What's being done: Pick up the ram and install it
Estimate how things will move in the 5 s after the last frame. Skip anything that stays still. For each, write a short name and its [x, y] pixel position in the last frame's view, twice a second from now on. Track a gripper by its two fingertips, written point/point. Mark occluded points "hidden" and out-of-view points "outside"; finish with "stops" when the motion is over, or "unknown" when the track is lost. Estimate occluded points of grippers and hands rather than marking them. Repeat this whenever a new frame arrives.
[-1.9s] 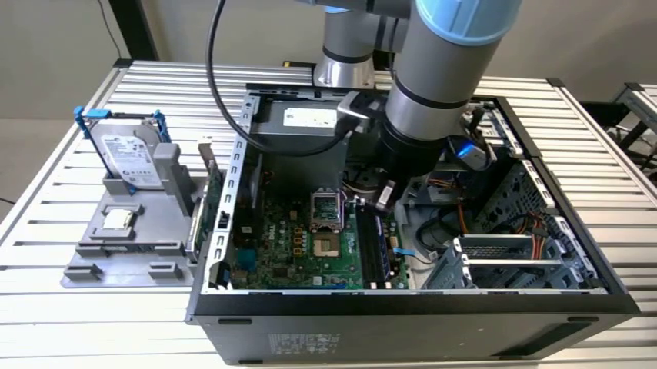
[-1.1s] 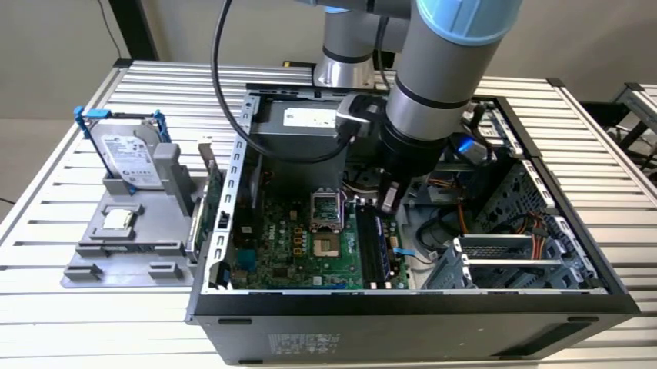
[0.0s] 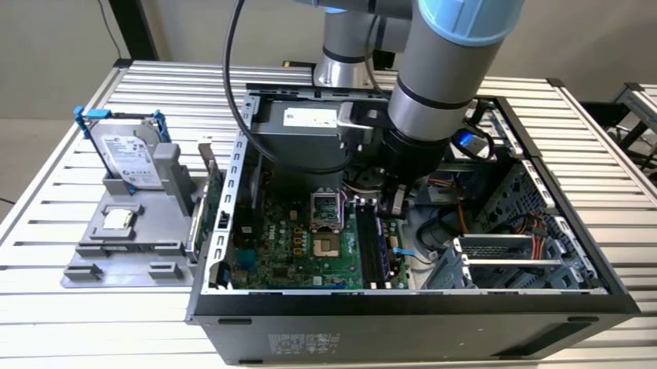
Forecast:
gripper: [383, 214]/[383, 214] [385, 215]/[385, 215] [386, 218]/[386, 218] [386, 220]/[386, 220] [386, 224]/[386, 224] [387, 227]/[387, 227] [387, 229]/[387, 229] [386, 229]/[386, 229] stops

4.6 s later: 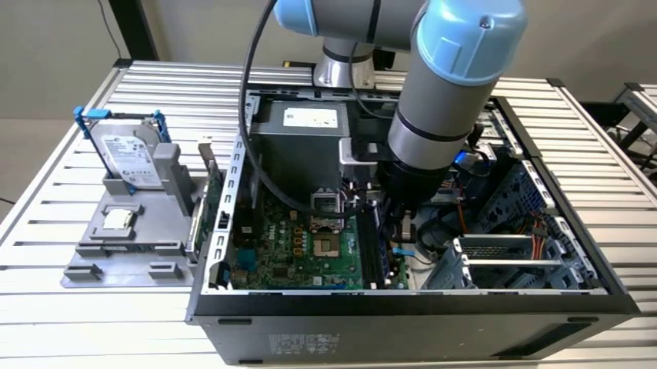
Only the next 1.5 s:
gripper: [384, 236]/[384, 236] [385, 232]/[385, 232] [388, 224]/[388, 224] [392, 215]/[392, 215]

